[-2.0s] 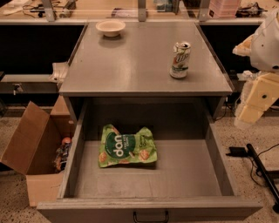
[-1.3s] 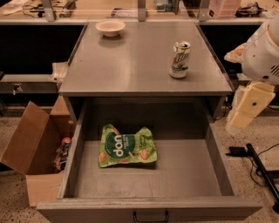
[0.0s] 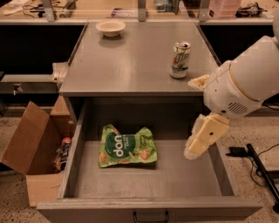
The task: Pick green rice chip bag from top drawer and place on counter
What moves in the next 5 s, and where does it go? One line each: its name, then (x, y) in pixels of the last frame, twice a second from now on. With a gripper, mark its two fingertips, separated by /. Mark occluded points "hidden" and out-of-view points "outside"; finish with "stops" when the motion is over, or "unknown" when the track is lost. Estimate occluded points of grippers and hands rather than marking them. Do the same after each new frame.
robot gripper: (189, 83)/(188, 156) (169, 93)/(173, 163) (143, 106)/(152, 172) (137, 113)/(149, 177) (132, 119)/(146, 182) (127, 118)/(142, 175) (127, 119)/(141, 171) (124, 123)/(136, 169) (121, 130)/(131, 167) (121, 136)/(125, 158) (122, 140)/(126, 155)

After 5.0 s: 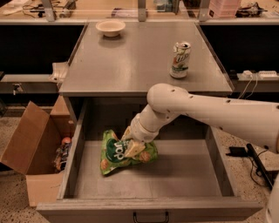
green rice chip bag: (128, 152) (136, 146) (145, 140) (151, 133) (150, 128) (141, 107) (129, 88) (117, 76) (109, 67) (101, 58) (99, 54)
robot gripper: (122, 140)/(126, 155) (131, 135)/(134, 150) (140, 130)/(143, 144) (146, 123)/(149, 137) (145, 118)/(148, 133) (136, 96)/(139, 110) (124, 76)/(127, 90) (112, 65)/(115, 80) (105, 56)/(108, 71) (98, 47)/(101, 62) (96, 43)/(99, 58)

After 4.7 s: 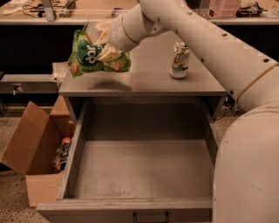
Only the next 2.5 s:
robot gripper: (96, 44)/(99, 59) (96, 43)/(99, 57) (96, 42)/(99, 56) (96, 40)/(99, 57) (97, 33)/(100, 62) (97, 27)/(102, 68)

